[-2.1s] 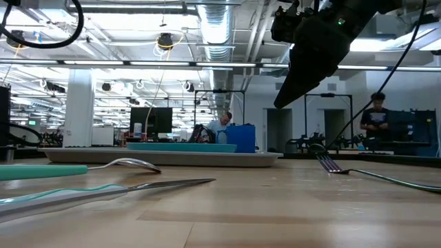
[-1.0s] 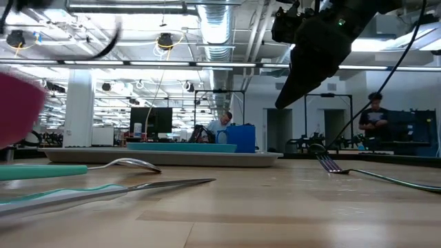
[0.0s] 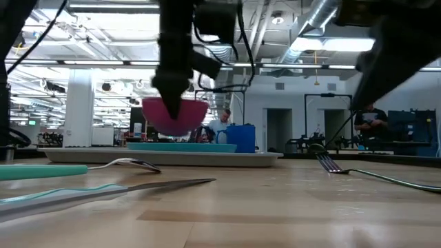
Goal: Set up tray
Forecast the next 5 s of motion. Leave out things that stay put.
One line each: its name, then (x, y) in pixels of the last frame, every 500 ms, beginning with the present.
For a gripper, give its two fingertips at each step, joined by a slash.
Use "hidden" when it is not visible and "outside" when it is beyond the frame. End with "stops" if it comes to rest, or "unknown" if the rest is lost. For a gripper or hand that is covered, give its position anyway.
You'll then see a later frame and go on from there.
pink bowl: (175, 116) (194, 128) (199, 134) (197, 133) (195, 133) (194, 133) (199, 133) (208, 134) (213, 134) stops
teal plate: (182, 148) (182, 148) (182, 148) (182, 148) (182, 148) (182, 148) (187, 148) (197, 149) (200, 149) stops
robot's left gripper: (173, 118)/(173, 118) (197, 127)/(197, 128) (193, 125)/(192, 127) (164, 118)/(163, 120) (136, 102)/(134, 106) (113, 129)/(113, 129) (131, 148)/(131, 148) (140, 149)/(140, 149) (126, 145)/(126, 145) (163, 71)/(163, 71) (197, 28)/(195, 25)
robot's right gripper: (361, 104)/(355, 109) (390, 90)/(381, 99) (397, 88)/(387, 97) (399, 89)/(388, 98) (400, 90)/(389, 98) (400, 90)/(390, 99) (396, 91)/(386, 99) (391, 92)/(381, 100) (390, 92)/(381, 100) outside outside

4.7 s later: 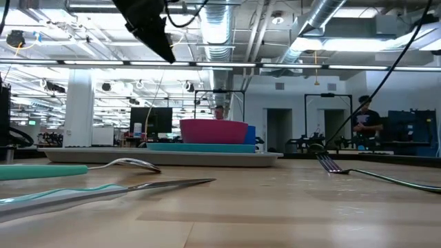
orange cloth napkin: hidden hidden hidden hidden hidden (372, 151) (316, 129) (290, 117) (276, 112) (277, 109) (231, 65)
knife with white and green handle: (93, 196) (93, 196) (93, 196) (93, 196) (93, 196) (93, 196) (93, 196) (93, 196) (93, 196) (89, 195) (71, 192)
all-metal fork: (381, 176) (381, 176) (381, 176) (381, 176) (377, 176) (367, 177) stops
robot's left gripper: (174, 63)/(174, 63) (204, 15)/(200, 10) (211, 45)/(207, 40) (205, 59)/(202, 51) (224, 30)/(221, 13) (263, 53)/(257, 35) (286, 73)/(287, 56) (296, 56)/(297, 36) (297, 53)/(299, 37) (293, 52)/(293, 52) (253, 8)/(253, 8)
robot's right gripper: outside outside outside outside outside (382, 90)/(382, 90) (344, 75)/(343, 76) (319, 66)/(319, 67) (304, 55)/(304, 55) (309, 54)/(308, 58) (349, 24)/(338, 49)

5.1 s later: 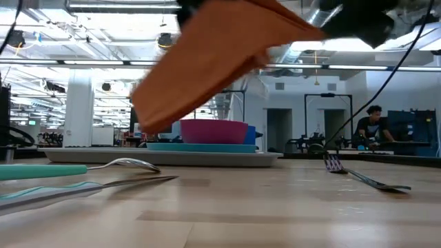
orange cloth napkin: (217, 56) (153, 77) (104, 95) (112, 102) (126, 105) (128, 110) (116, 122) (113, 136) (122, 145) (124, 147) (129, 147)
robot's left gripper: outside (149, 20)/(149, 20) (134, 54)/(134, 54) (133, 68)/(133, 68) (138, 87)/(138, 87) (154, 53)/(154, 53) (125, 100)/(125, 100) (108, 115)/(115, 114) (111, 113)/(117, 111) (110, 139)/(112, 139) (105, 160)/(105, 160)
robot's right gripper: (345, 10)/(336, 39) (377, 13)/(361, 41) (391, 19)/(372, 43) (382, 66)/(368, 75) (348, 87)/(340, 89) (344, 91)/(339, 92) (346, 88)/(340, 90) (350, 89)/(344, 92) stops

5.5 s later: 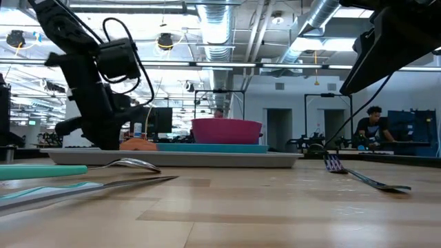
robot's left gripper: (110, 162)/(110, 162) (126, 128)/(126, 128) (131, 141)/(131, 141) (139, 131)/(141, 131) (127, 118)/(131, 116) (116, 137)/(122, 135) (114, 143)/(120, 141) (121, 156)/(127, 154) (119, 154)/(123, 153) (129, 141)/(129, 141) (114, 148)/(115, 148)
robot's right gripper: (351, 90)/(345, 93) (334, 84)/(330, 87) (300, 125)/(298, 124) (293, 95)/(289, 95) (269, 72)/(270, 73) (269, 78)/(271, 79) stops

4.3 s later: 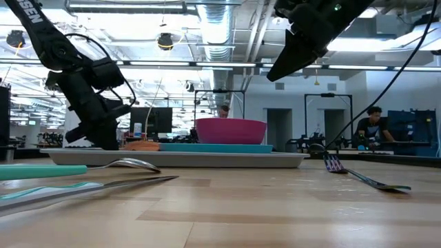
orange cloth napkin: (136, 148) (137, 148) (137, 147) (137, 147) (137, 147) (137, 147) (139, 146) (141, 138) (137, 135) (133, 132) (120, 131)
robot's left gripper: (118, 154)/(118, 154) (127, 140)/(127, 140) (129, 140)/(129, 140) (133, 136)/(135, 135) (128, 139)/(134, 136) (139, 147)/(146, 143) (143, 153)/(144, 152) (128, 136)/(128, 136) (135, 125)/(135, 125) (136, 119)/(136, 119) (123, 118)/(123, 118)

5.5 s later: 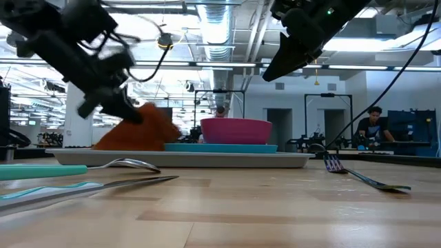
orange cloth napkin: (139, 132) (129, 145) (129, 141) (128, 144) (126, 147) (130, 148) (136, 148) stops
robot's left gripper: (142, 122)/(142, 122) (125, 151)/(125, 152) (132, 128)/(134, 132) (122, 125)/(125, 130) (131, 127)/(134, 131) (136, 154)/(137, 154) (143, 158)/(143, 158) (152, 143)/(152, 143) (159, 94)/(159, 94) (106, 12)/(106, 12) (65, 69)/(61, 66)
robot's right gripper: (265, 79)/(267, 79) (265, 79)/(267, 79) (265, 78)/(267, 79) (265, 79)/(267, 80) (265, 78)/(267, 80) (265, 78)/(267, 80) (265, 78)/(267, 79) (265, 78)/(267, 80) (319, 110)/(321, 109) (369, 108)/(364, 109) (350, 93)/(346, 97)

